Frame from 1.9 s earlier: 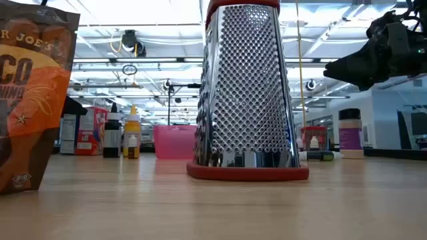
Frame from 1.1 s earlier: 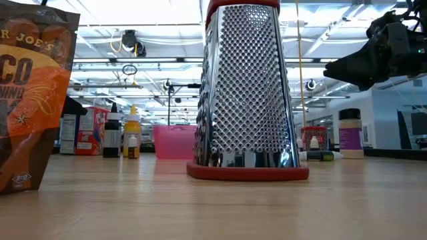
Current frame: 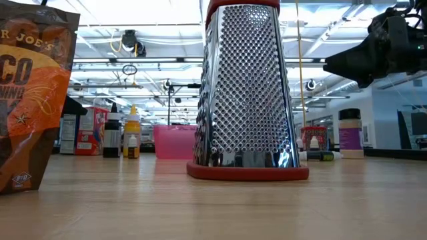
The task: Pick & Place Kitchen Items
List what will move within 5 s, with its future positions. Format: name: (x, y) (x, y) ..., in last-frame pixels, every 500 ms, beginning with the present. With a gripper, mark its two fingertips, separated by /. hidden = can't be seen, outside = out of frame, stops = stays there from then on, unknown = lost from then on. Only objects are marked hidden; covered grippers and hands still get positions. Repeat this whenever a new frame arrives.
spice jar with purple label: (351, 133) (351, 133) (351, 133) (351, 133) (351, 133) (350, 134) (348, 134) (327, 107) hidden hidden hidden
robot's left gripper: (88, 110)/(80, 106) (94, 100)/(89, 98) (103, 87)/(103, 80) (104, 87)/(104, 80) (104, 87)/(104, 80) (104, 87)/(104, 80) (104, 87)/(104, 80) (104, 87)/(104, 80) (106, 90)/(110, 82) (108, 93)/(114, 86) (110, 95)/(116, 88)
robot's right gripper: (328, 80)/(327, 85) (327, 71)/(326, 78) (316, 66)/(319, 68) (337, 88)/(345, 87) (339, 110)/(353, 106) (333, 128)/(347, 125) (334, 130)/(344, 129) (317, 105)/(325, 106) (284, 88)/(293, 89) (255, 100)/(263, 101) (244, 119)/(252, 120)

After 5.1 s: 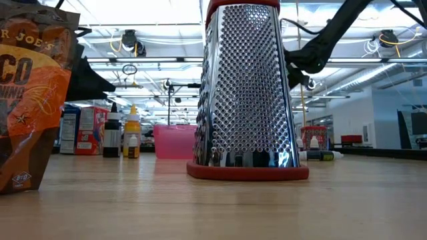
robot's left gripper: (110, 95)/(116, 88) (110, 95)/(116, 88) (110, 95)/(116, 89) (110, 95)/(116, 89) (110, 95)/(116, 89) (110, 95)/(116, 89) (110, 95)/(116, 89) (110, 95)/(116, 89) (110, 95)/(116, 89) (113, 89)/(119, 79) (137, 54)/(141, 42)
robot's right gripper: (244, 122)/(252, 122) (241, 121)/(254, 122) (245, 113)/(256, 114) (273, 115)/(281, 115) (298, 136)/(306, 135) (309, 147)/(318, 145) (309, 149)/(317, 148) (310, 148)/(314, 148) (311, 147)/(312, 147) (290, 105)/(291, 105) (259, 70)/(260, 71)

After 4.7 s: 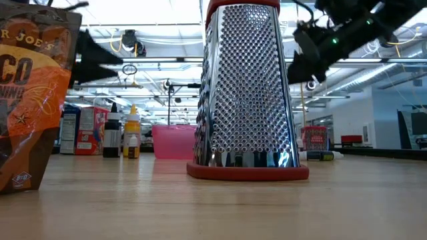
robot's left gripper: (121, 71)/(124, 59) (155, 51)/(159, 39) (200, 50)/(203, 40) (217, 57)/(221, 50) (221, 52)/(223, 48) (222, 50)/(223, 48) (222, 49)/(223, 46) (221, 50)/(224, 45) (221, 52)/(222, 51) (208, 68)/(209, 67) (199, 103)/(201, 102)
robot's right gripper: (277, 86)/(278, 86) (245, 57)/(246, 59) (220, 50)/(221, 51) (219, 47)/(220, 49) (219, 48)/(220, 49) (219, 48)/(220, 49) (219, 46)/(220, 48) (215, 48)/(216, 49) (215, 48)/(216, 50) (224, 56)/(229, 60) (222, 51)/(226, 55)

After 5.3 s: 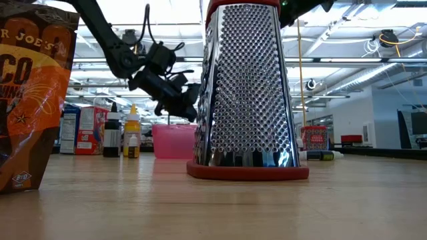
yellow squeeze bottle: (132, 133) (132, 133) (132, 133) (132, 133) (132, 133) (132, 133) (133, 131) (140, 124) (147, 117) (159, 97) (170, 101)
robot's left gripper: (197, 117)/(200, 117) (195, 120)/(201, 119) (194, 121)/(202, 118) (196, 114)/(204, 111) (172, 104)/(178, 101) (145, 111)/(149, 112) (135, 120)/(138, 121) (135, 125)/(137, 126) (140, 123)/(142, 123) (162, 91)/(165, 90) (172, 97)/(175, 97)

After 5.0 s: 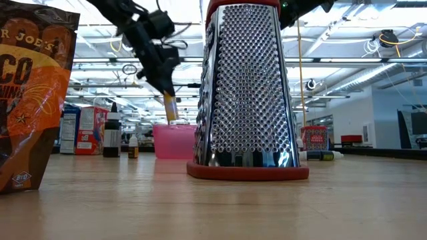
yellow squeeze bottle: (170, 101) (177, 121) hidden hidden hidden hidden hidden hidden hidden hidden hidden
black squeeze bottle: (113, 132) (113, 132) (113, 132) (113, 132) (113, 132) (113, 132) (113, 132) (113, 132) (113, 132) (117, 128) (125, 107)
robot's left gripper: (172, 97)/(175, 97) (179, 114)/(183, 114) (175, 119)/(182, 120) (173, 117)/(181, 118) (149, 96)/(155, 95) (126, 94)/(127, 90) (110, 106)/(112, 105) (108, 123)/(111, 123) (112, 130)/(113, 130) (115, 129)/(116, 129) (128, 106)/(130, 105)

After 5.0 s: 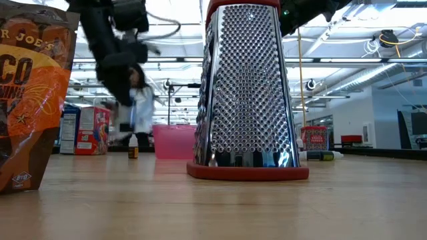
black squeeze bottle: (125, 107) (158, 72) (171, 103) (171, 121) (172, 128) (172, 129) hidden hidden hidden hidden hidden
robot's left gripper: (128, 106)/(130, 105) (159, 74)/(162, 73) (170, 102)/(174, 101) (170, 120)/(174, 119) (171, 121)/(175, 121) (171, 119)/(183, 118) (166, 110)/(178, 108) (160, 110)/(167, 109) (156, 99)/(160, 95) (136, 104)/(137, 105) (125, 120)/(131, 127)

